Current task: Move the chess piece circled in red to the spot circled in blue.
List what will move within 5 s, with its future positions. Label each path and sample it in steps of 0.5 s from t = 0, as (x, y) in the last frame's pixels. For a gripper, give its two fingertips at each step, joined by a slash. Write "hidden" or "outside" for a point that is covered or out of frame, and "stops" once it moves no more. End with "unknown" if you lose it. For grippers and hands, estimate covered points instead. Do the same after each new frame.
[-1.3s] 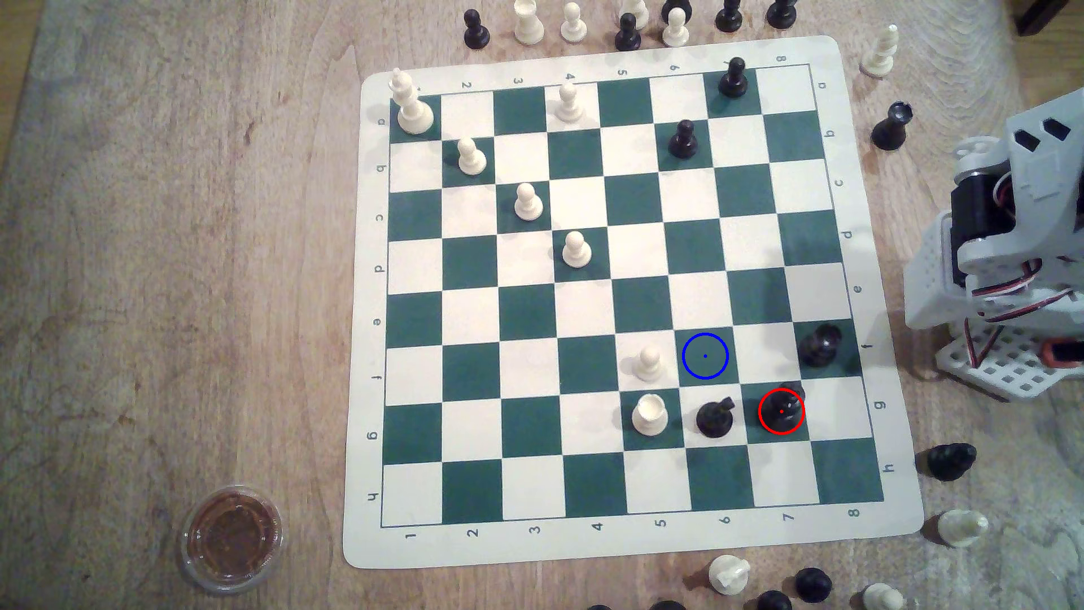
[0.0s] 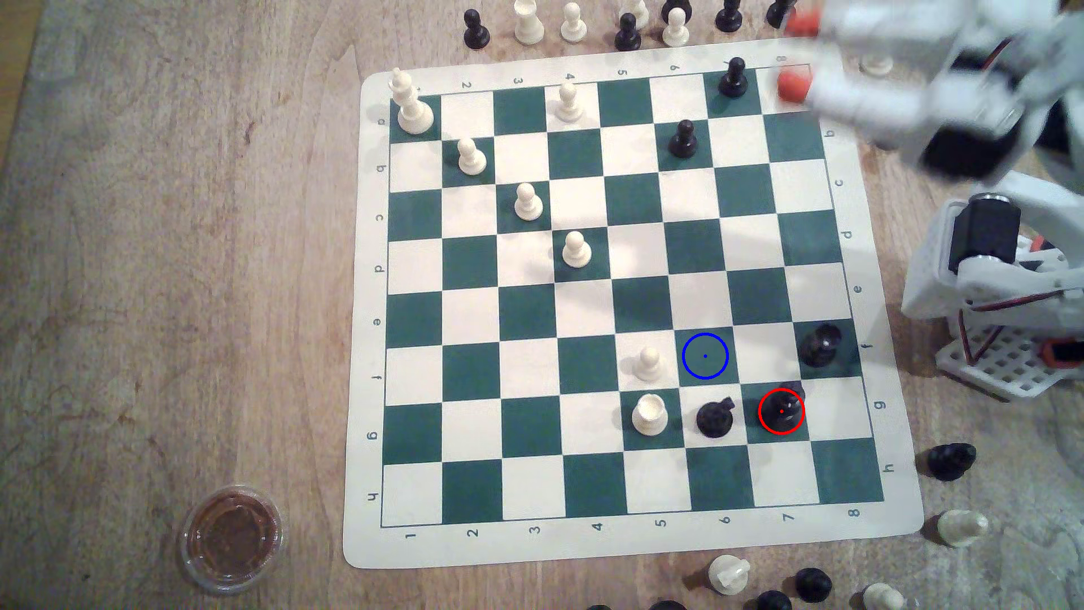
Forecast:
black chess piece: (783, 407) (783, 407) (783, 407) hidden hidden hidden hidden hidden (715, 359) (706, 355) (705, 352)
gripper: (753, 48)/(747, 76) (815, 294)/(834, 328) (814, 355)/(837, 383) (802, 375)/(824, 400) (786, 381)/(803, 400) (781, 391)/(796, 408) (792, 390)/(803, 403) (760, 353)/(770, 366) (712, 334)/(721, 349) (701, 341)/(708, 355) (707, 332)/(714, 345)

